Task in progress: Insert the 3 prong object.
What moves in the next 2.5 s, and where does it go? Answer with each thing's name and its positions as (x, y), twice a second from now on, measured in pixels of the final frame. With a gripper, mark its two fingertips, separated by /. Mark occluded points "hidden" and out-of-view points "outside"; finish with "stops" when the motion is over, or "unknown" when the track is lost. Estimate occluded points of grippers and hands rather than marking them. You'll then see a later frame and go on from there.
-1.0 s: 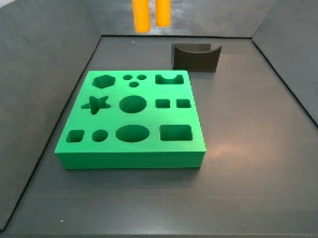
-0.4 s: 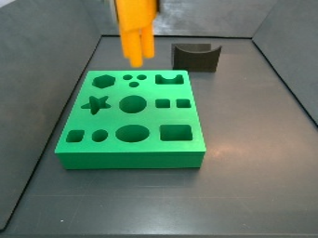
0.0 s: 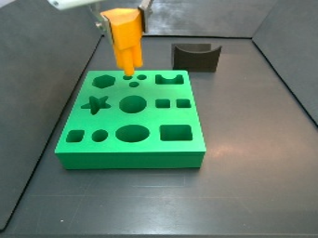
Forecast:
orange three-prong peg: (125, 39) (128, 54) (135, 55) (132, 55) (129, 61) (134, 68)
gripper: (136, 32)/(117, 38) (138, 48)/(121, 53) (145, 49)/(127, 54) (144, 49)/(126, 54) (138, 55)/(122, 60) (146, 66)/(130, 71)

